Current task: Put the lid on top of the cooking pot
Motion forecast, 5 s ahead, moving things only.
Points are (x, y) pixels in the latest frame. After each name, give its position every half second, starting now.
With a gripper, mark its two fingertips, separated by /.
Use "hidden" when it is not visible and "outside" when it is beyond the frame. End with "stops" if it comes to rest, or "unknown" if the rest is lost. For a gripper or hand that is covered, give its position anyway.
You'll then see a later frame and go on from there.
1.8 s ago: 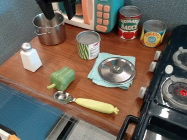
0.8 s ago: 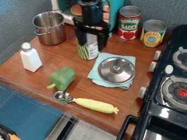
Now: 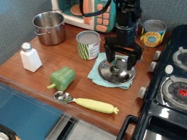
steel pot lid: (117, 71) (117, 71) (116, 72) (116, 72) (117, 72) (113, 61) (105, 43) (97, 25) (86, 11) (72, 4) (60, 2)
black robot gripper: (110, 63)/(129, 70) (112, 62)/(127, 68) (113, 66)/(123, 70) (110, 71)/(122, 75) (112, 73)/(120, 75) (108, 63)/(115, 64) (100, 45)/(107, 45) (93, 27)/(99, 26) (83, 14)/(88, 12) (69, 5)/(76, 4) (57, 2)/(63, 2)

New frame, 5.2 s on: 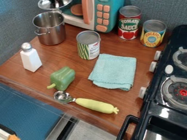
steel pot lid: (55, 2) (52, 9) (51, 6) (49, 13) (49, 20) (49, 20) (48, 17) (48, 16) (46, 17) (47, 18) (47, 20)
black robot gripper: (52, 2)/(58, 1) (49, 10)/(56, 9) (48, 6)/(54, 6) (47, 13)/(54, 12) (46, 21)/(53, 20) (45, 20)/(52, 19) (45, 18)/(52, 17) (44, 16)/(51, 15) (43, 17)/(50, 17) (43, 18)/(50, 18) (42, 20)/(51, 19)

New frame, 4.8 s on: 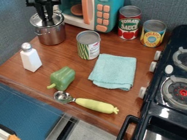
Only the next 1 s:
black robot gripper: (43, 20)/(50, 20) (39, 20)/(53, 19) (37, 19)/(56, 18)

